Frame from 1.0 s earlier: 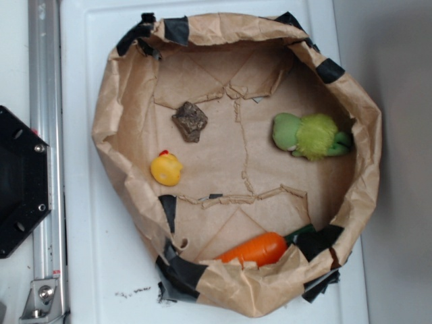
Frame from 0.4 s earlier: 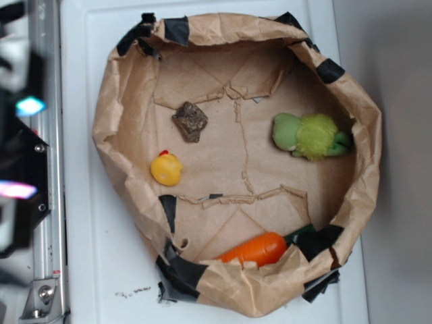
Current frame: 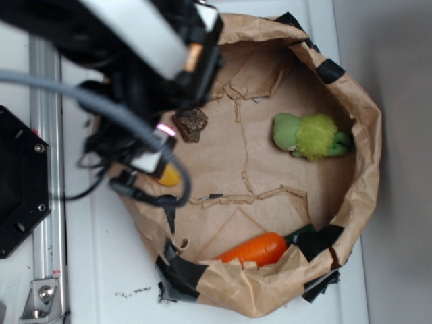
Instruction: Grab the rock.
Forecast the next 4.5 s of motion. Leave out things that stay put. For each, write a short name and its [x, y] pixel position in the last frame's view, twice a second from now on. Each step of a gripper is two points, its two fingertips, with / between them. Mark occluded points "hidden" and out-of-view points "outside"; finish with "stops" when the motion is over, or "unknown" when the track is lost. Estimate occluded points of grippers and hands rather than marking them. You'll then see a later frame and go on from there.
yellow rubber duck: [166, 169] [166, 169] [166, 169] [166, 169] [166, 169] [167, 172] [186, 178] stops
robot's right gripper: [193, 58]/[159, 142] [203, 76]/[172, 131] [205, 75]/[173, 130] [205, 75]/[173, 130] [204, 85]/[166, 128] [208, 105]/[168, 144] [229, 109]/[191, 148] [234, 112]/[207, 142] [220, 111]/[196, 143] [224, 84]/[221, 129]

